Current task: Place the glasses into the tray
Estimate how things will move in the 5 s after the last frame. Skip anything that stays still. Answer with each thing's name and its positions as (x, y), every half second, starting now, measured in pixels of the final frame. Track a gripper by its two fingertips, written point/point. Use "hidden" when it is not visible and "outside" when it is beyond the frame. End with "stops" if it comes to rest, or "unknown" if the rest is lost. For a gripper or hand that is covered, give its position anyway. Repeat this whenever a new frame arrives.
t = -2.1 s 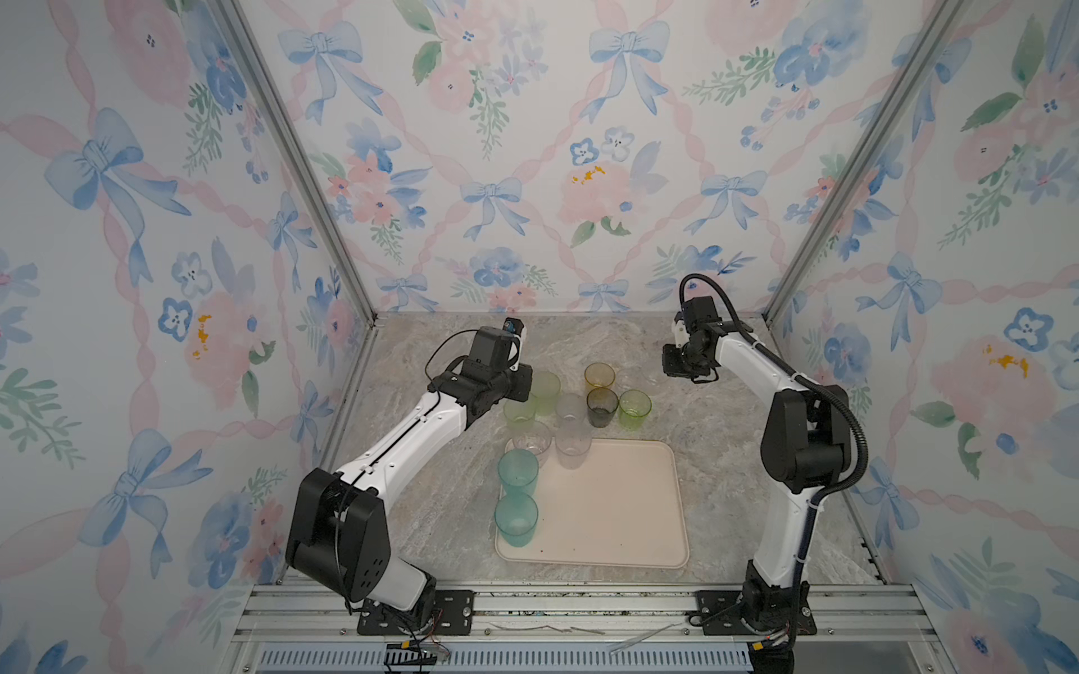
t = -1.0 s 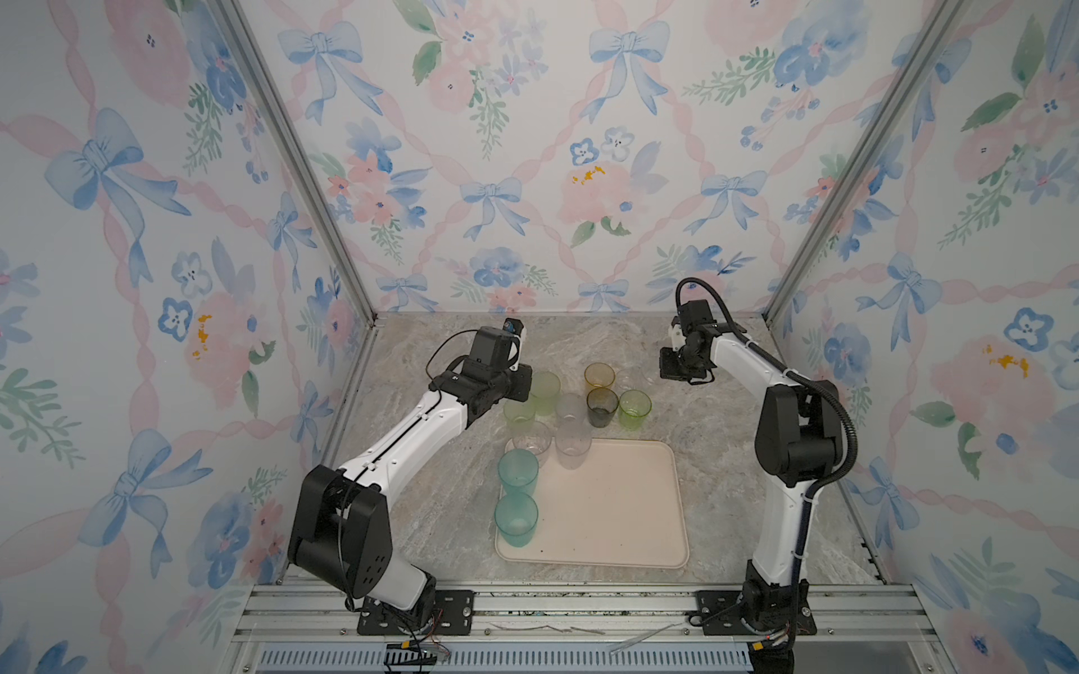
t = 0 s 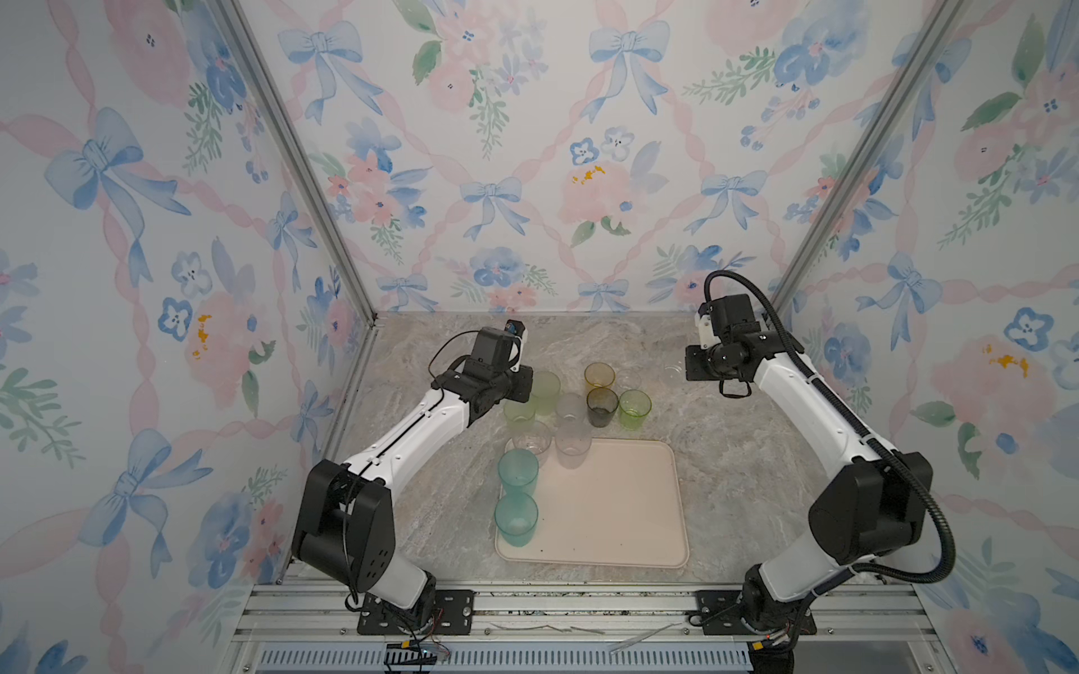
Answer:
clear glass: (676, 367) (655, 427) (643, 449) (644, 455) stops
robot's left gripper: (521, 376)/(525, 377) (523, 377)/(527, 378) (524, 377)/(527, 378) (524, 377)/(527, 378) (524, 377)/(527, 378) (524, 377)/(527, 378) (524, 377)/(527, 378) (543, 380)/(547, 381) (558, 409)/(564, 411) stops
robot's right gripper: (694, 367)/(695, 367) (675, 417)/(676, 417) (662, 441)/(663, 441) (664, 446)/(664, 446) (669, 447)/(670, 447) (668, 446)/(671, 445) (663, 447)/(674, 445) (666, 415)/(689, 413) (671, 407)/(695, 405) stops

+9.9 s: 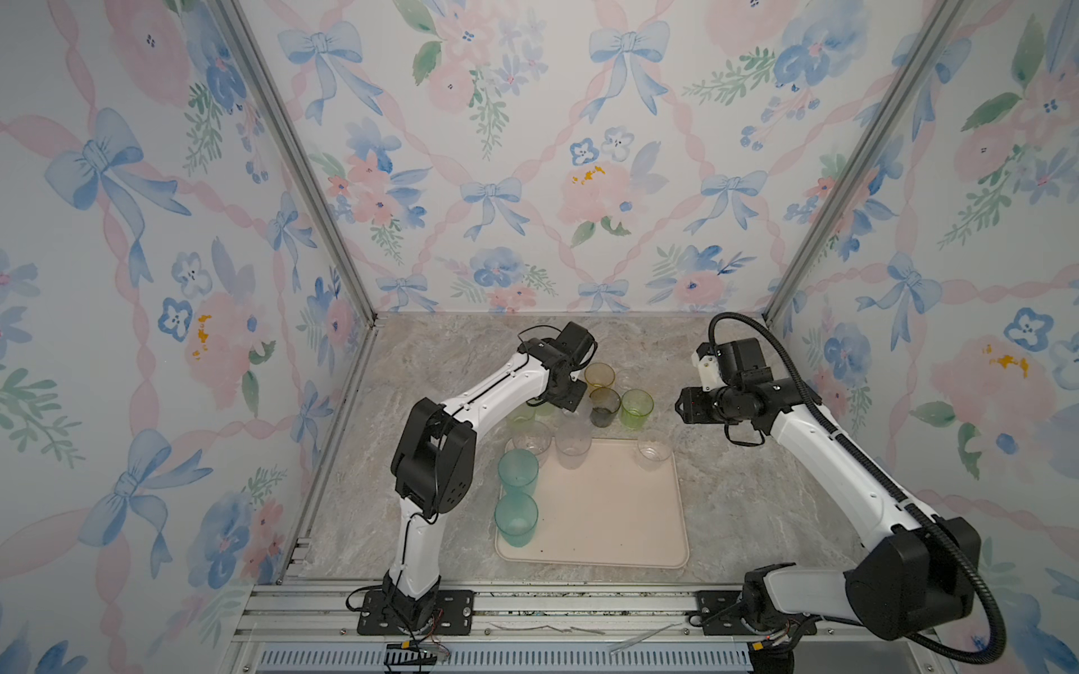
clear glass: (577, 409) (578, 399) (582, 388) (610, 406) (614, 435) (614, 442) stops
robot's left gripper: (564, 399)/(564, 399) (567, 386)/(567, 386) (572, 373)/(572, 373) (600, 385)/(600, 385) (604, 410)/(604, 410) (604, 426)/(604, 426) (603, 435)/(603, 435) (604, 433)/(604, 433) (604, 428)/(606, 430) (603, 425)/(608, 429) (605, 409)/(609, 411)

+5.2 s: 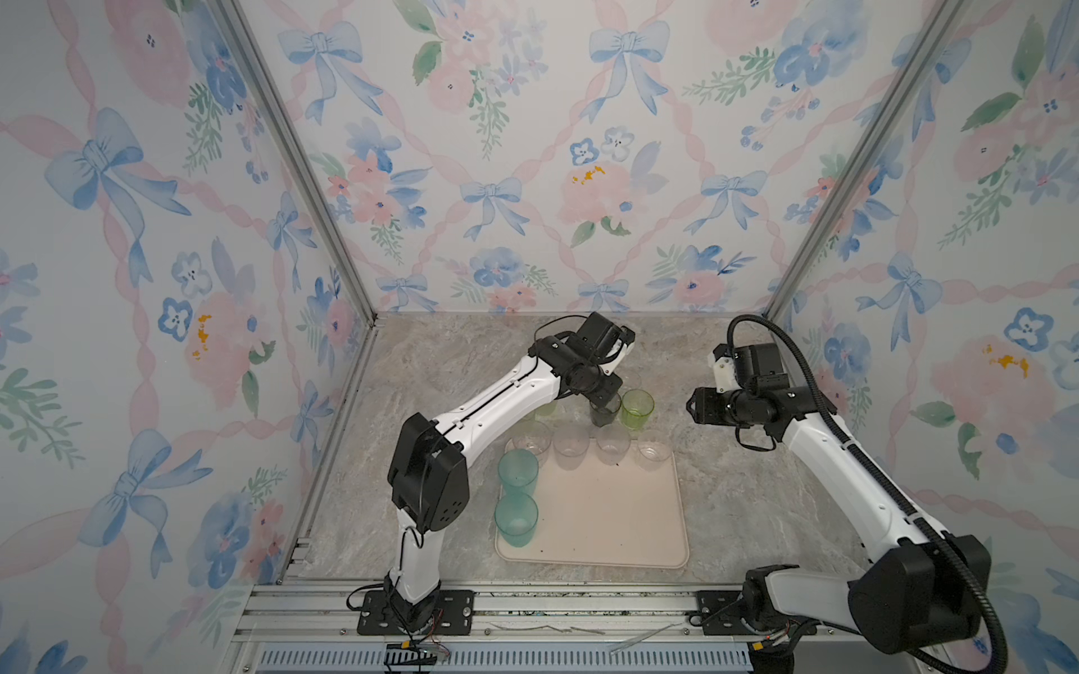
large pale green glass: (545, 393) (545, 393) (545, 393) (545, 393) (545, 393) (545, 393) (545, 393) (545, 391) (543, 364) (573, 376) (582, 447)
robot's left gripper: (604, 386)/(607, 388) (535, 346)/(542, 349) (526, 367)/(535, 370) (525, 372)/(535, 375) (524, 372)/(533, 374) (526, 379)/(534, 382) (529, 381)/(533, 382) (532, 381)/(532, 381) (529, 357)/(529, 357) (559, 363)/(560, 363) (572, 430)/(572, 430)

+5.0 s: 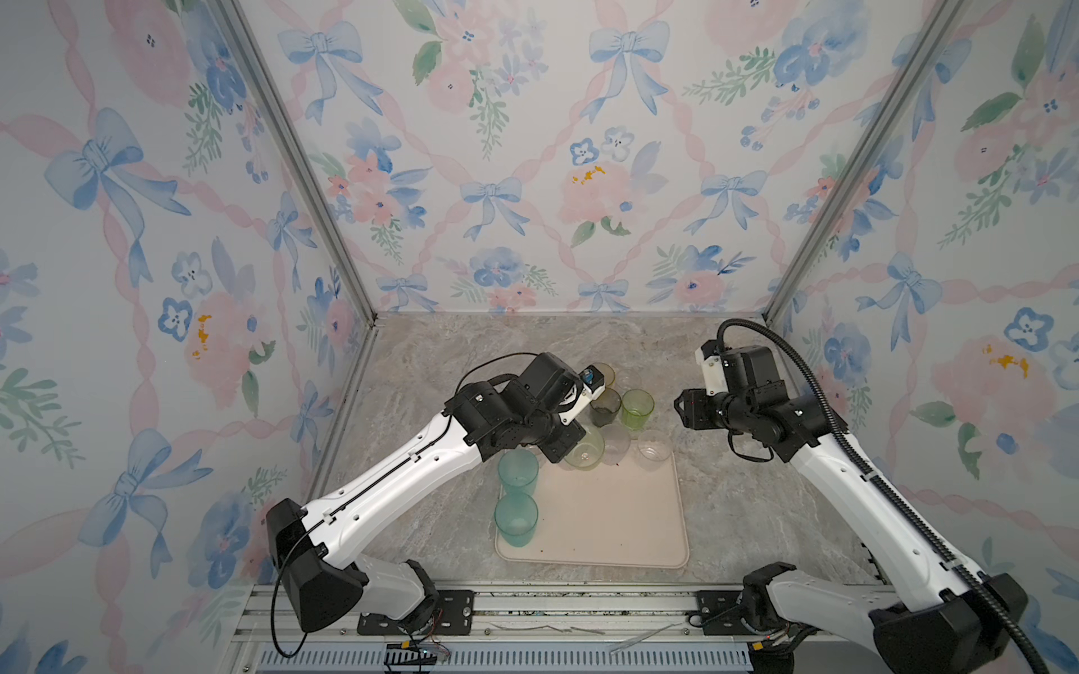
large pale green glass: (582, 447) (576, 461) (570, 476) stops
robot's left gripper: (572, 430)/(572, 430) (564, 458)/(565, 459) (558, 467)/(558, 467) (557, 466)/(557, 466) (556, 466)/(556, 466) (554, 465)/(557, 467) (553, 463)/(558, 467) (553, 447)/(558, 451) (516, 390)/(524, 393) (505, 400)/(514, 402) (501, 397)/(508, 398)

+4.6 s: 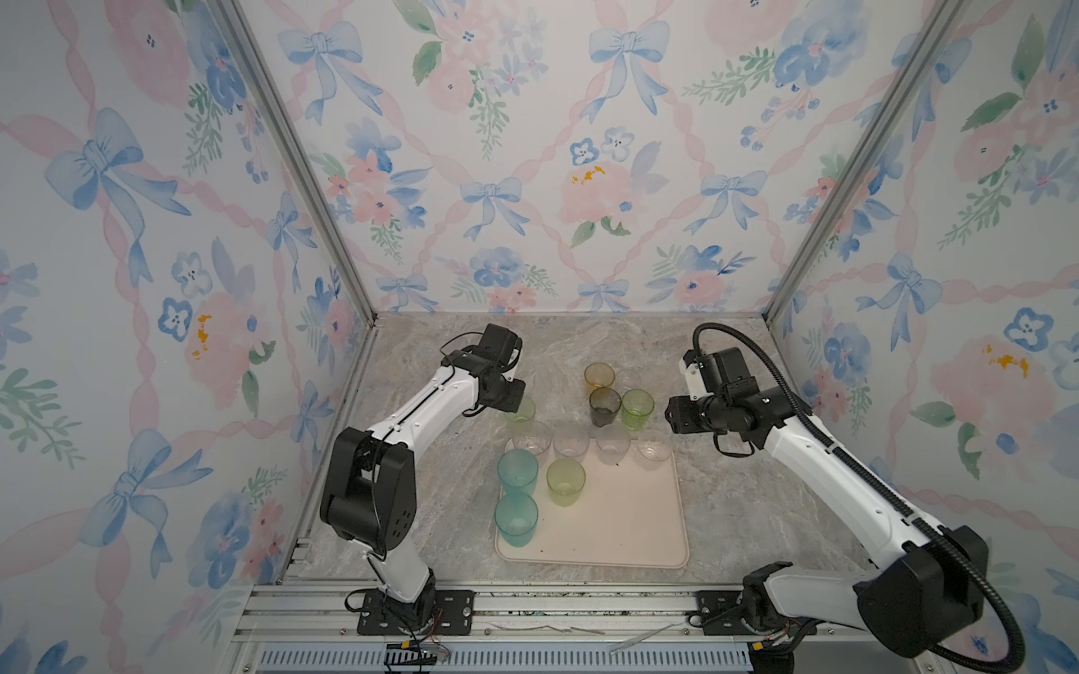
small pale green glass: (519, 413) (519, 413) (519, 413) (519, 412) (517, 403) (533, 391) (577, 391) (607, 443) (623, 475) (616, 478) (609, 482)
robot's left gripper: (505, 399)/(513, 401) (500, 398)/(508, 400) (503, 405)/(508, 406) (506, 407)/(506, 407) (505, 402)/(505, 402) (509, 374)/(509, 374) (566, 378)/(566, 378) (625, 443)/(625, 443) (615, 465)/(615, 465) (606, 473)/(606, 473) (600, 470)/(600, 470)

